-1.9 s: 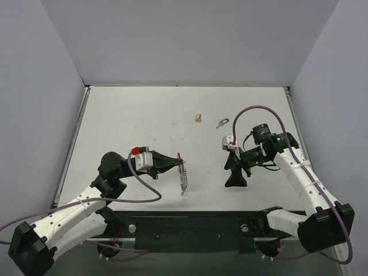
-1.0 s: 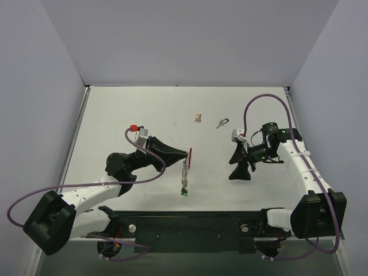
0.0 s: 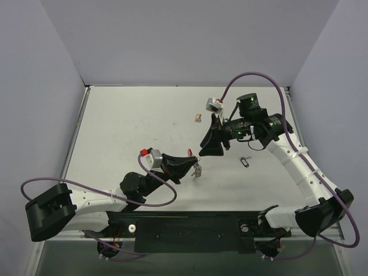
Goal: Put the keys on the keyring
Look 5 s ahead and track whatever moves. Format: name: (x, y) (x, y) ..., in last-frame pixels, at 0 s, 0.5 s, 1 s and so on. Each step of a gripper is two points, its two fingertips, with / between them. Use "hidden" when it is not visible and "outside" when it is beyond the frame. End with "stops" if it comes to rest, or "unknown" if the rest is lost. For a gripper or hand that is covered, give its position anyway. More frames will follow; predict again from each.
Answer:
keyring with red tag and chain: (195, 166) (199, 177) (199, 176) (198, 173) (199, 180) (196, 174) (197, 173) (200, 179) (199, 174) (199, 176) (202, 184)
robot's left gripper: (197, 158)/(197, 158) (196, 158)/(196, 158) (197, 160)/(197, 160) (197, 161)/(197, 161) (197, 161)/(197, 161) (196, 161)/(196, 161) (197, 161)/(197, 161) (194, 160)/(195, 163) (183, 156)/(188, 165) (188, 159)/(194, 172) (197, 166)/(199, 176)
robot's right gripper: (199, 153)/(200, 145) (202, 159)/(201, 150) (201, 162)/(200, 157) (199, 164)/(198, 160) (198, 164)/(198, 162) (198, 165)/(198, 162) (198, 165)/(198, 163) (199, 165)/(199, 164) (204, 170)/(203, 168) (205, 173)/(204, 171) (205, 173)/(204, 172)

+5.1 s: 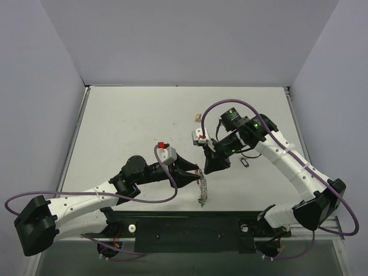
keyring with red tag and chain: (202, 186) (199, 183) (202, 184) (201, 184) (201, 183) (201, 183) (197, 179) (190, 174) (188, 179) (187, 181) (184, 177)
robot's left gripper: (198, 167)/(200, 176) (201, 167)/(202, 172) (201, 168)/(202, 172) (202, 170)/(202, 170) (202, 169)/(202, 170) (202, 170)/(202, 170) (198, 169)/(198, 169) (191, 163)/(191, 163) (188, 168)/(188, 168) (187, 170)/(187, 170) (185, 162)/(185, 162)
robot's right gripper: (205, 173)/(204, 172) (205, 173)/(204, 172) (204, 173)/(204, 172) (205, 173)/(204, 172) (204, 174)/(204, 172) (204, 174)/(204, 172) (217, 174)/(215, 156) (238, 165)/(246, 152) (245, 163)/(254, 155) (247, 161)/(257, 156) (242, 157)/(249, 153)

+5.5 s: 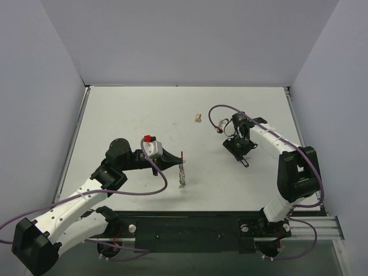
key with black tag: (245, 162) (245, 162) (245, 162) (245, 162) (245, 162) (245, 162) (245, 162) (244, 161) (238, 154) (230, 145) (214, 171)
robot's left gripper: (182, 161)/(182, 161) (182, 160)/(182, 160) (182, 161)/(182, 161) (182, 161)/(182, 161) (182, 161)/(182, 161) (182, 161)/(182, 161) (182, 161)/(182, 161) (182, 161)/(182, 161) (182, 160)/(182, 160) (183, 152)/(183, 152) (186, 162)/(186, 162)
robot's right gripper: (239, 160)/(244, 154) (238, 160)/(242, 156) (239, 161)/(242, 157) (240, 162)/(243, 158) (240, 161)/(242, 159) (240, 161)/(242, 158) (240, 160)/(242, 158) (240, 159)/(241, 158) (238, 147)/(239, 146) (235, 135)/(235, 133) (214, 165)/(214, 163)

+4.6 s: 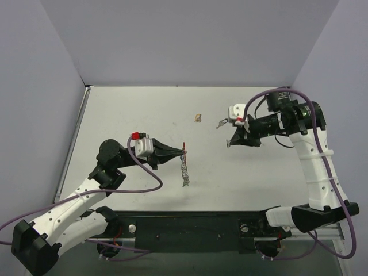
keyring with red tag and chain: (185, 166) (186, 173) (187, 175) (186, 174) (185, 172) (185, 171) (186, 173) stops
key with black tag: (228, 143) (212, 170) (202, 167) (197, 166) (195, 165) (193, 163) stops
robot's left gripper: (183, 152)/(183, 152) (186, 162)/(186, 162) stops
robot's right gripper: (230, 144)/(230, 142) (210, 165)/(209, 163) (203, 164)/(202, 161) (196, 162)/(196, 160) (195, 162)/(195, 160) (193, 161)/(193, 159) stops

